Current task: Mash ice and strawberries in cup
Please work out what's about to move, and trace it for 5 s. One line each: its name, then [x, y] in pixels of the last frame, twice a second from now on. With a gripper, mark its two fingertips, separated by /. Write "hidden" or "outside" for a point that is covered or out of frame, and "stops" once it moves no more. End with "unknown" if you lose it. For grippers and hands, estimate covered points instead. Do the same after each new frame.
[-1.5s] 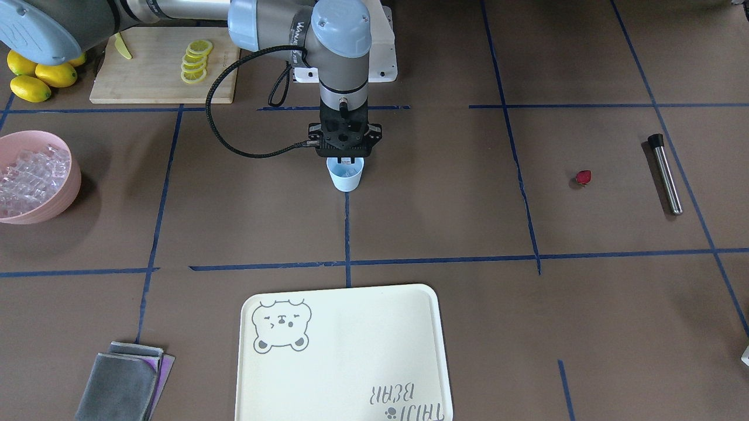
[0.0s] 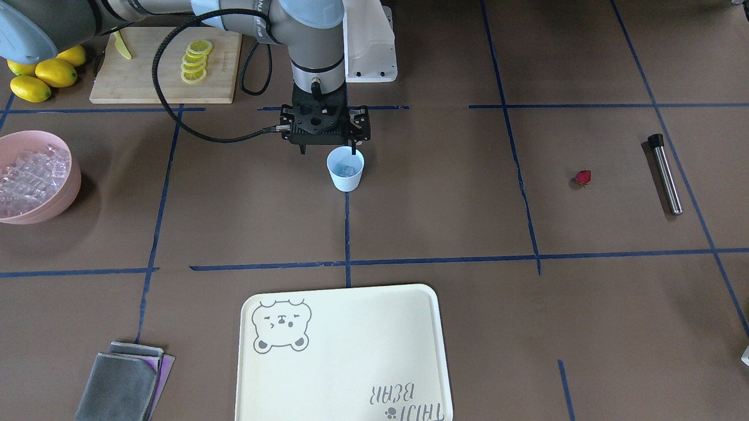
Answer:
robot's left gripper: outside outside/[724, 125] [694, 148]/[653, 145] [636, 161]/[597, 161] [606, 172]/[571, 173] [602, 173]/[568, 175] [599, 175]/[568, 176] [596, 175]/[567, 176] [595, 176]/[566, 176] [594, 176]/[568, 177] [590, 178]/[574, 178]
robot's right gripper: [353, 150]/[308, 150] [309, 159]/[260, 160] [208, 173]/[152, 180] [54, 187]/outside outside outside outside stops

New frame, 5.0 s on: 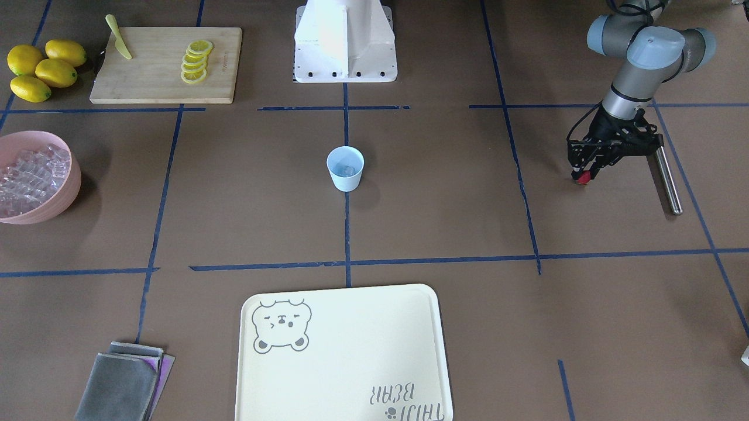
red strawberry: [583, 178] [570, 169] [557, 161] [482, 149] [388, 137] [351, 149] [342, 161] [338, 170] stops
robot's left gripper: [589, 178]/[574, 179] [591, 177]/[579, 177] [575, 161]/[562, 161] [480, 147]/[466, 148] [390, 133]/[376, 133] [353, 149]/[338, 150] [350, 158]/[335, 159] [362, 155]/[326, 158] [371, 154]/[328, 157] [437, 159]/[392, 161] [522, 167]/[474, 166]

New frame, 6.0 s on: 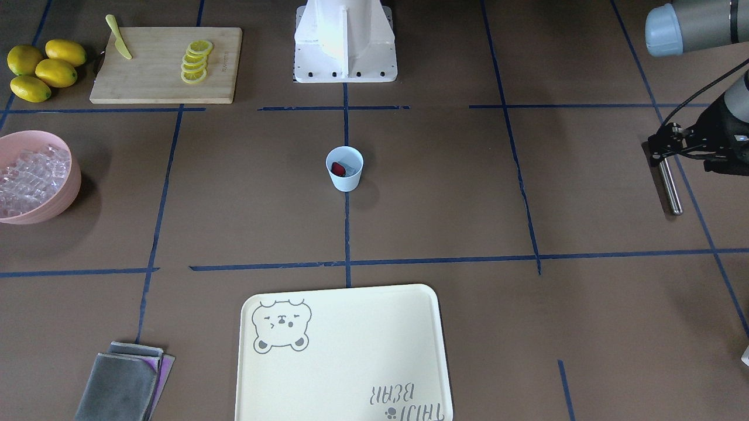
steel muddler with black tip: [666, 174] [666, 174] [666, 174] [666, 174] [666, 174] [665, 174] [661, 172] [655, 165] [649, 159] [635, 147] [610, 122]
robot's left gripper: [710, 170]/[661, 165] [716, 187]/[675, 187] [716, 191]/[678, 194] [690, 198]/[655, 201] [687, 193]/[652, 195] [685, 192]/[655, 193] [677, 192]/[664, 192] [671, 189]/[661, 188] [658, 176]/[646, 173] [666, 179]/[652, 174] [677, 131]/[662, 123]

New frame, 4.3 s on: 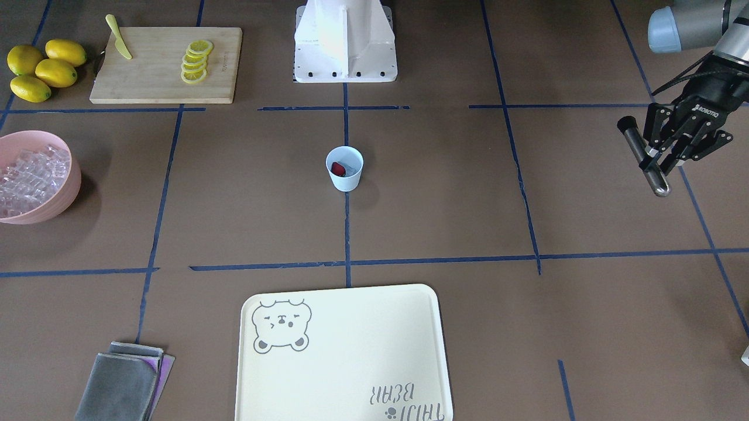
steel muddler with black tip: [644, 156] [618, 130] [593, 105] [560, 86] [500, 97] [439, 108] [385, 119] [374, 130] [363, 141] [352, 151] [352, 156]
robot's left gripper: [658, 175]/[644, 170] [673, 153]/[658, 146] [666, 96]/[651, 85] [578, 92]/[562, 80] [478, 85]/[462, 77] [425, 102]/[410, 94] [390, 120]/[377, 111] [367, 127]/[354, 118] [360, 140]/[347, 132] [358, 151]/[345, 142] [355, 155]/[342, 147]

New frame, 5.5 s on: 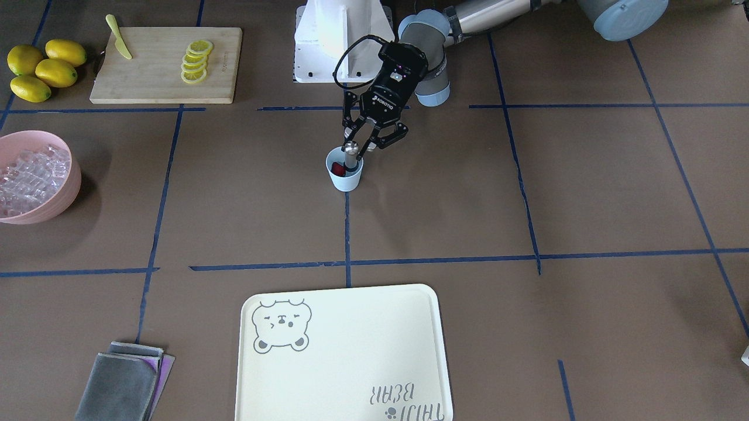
steel muddler with black tip: [351, 160] [349, 144] [347, 129] [376, 126] [438, 137] [500, 148] [560, 158] [603, 155] [628, 152] [647, 159] [665, 167]
robot's left gripper: [356, 158]/[343, 151] [354, 156]/[341, 148] [350, 130]/[337, 121] [372, 80]/[357, 68] [426, 104]/[412, 91] [511, 153]/[499, 142] [591, 179]/[580, 172] [633, 174]/[623, 170] [637, 173]/[628, 173] [651, 183]/[641, 183] [671, 187]/[661, 186]

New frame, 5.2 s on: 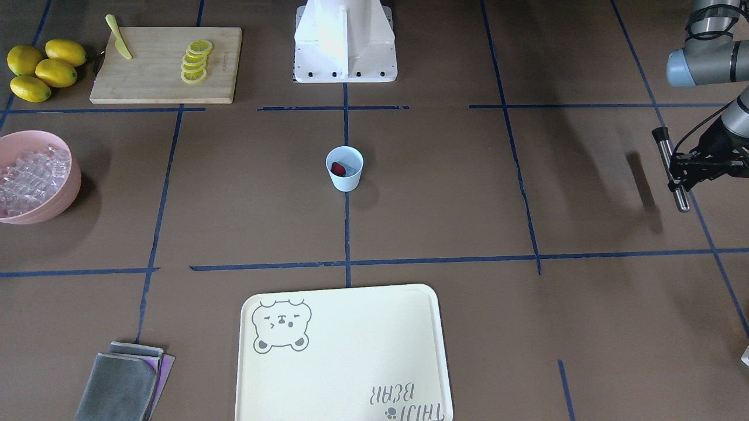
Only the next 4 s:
robot's left gripper: [681, 189]/[670, 189] [695, 194]/[684, 194] [699, 196]/[687, 196] [697, 196]/[686, 196] [696, 195]/[684, 196] [705, 193]/[677, 194] [707, 190]/[668, 190] [721, 182]/[682, 179] outside/[746, 169]

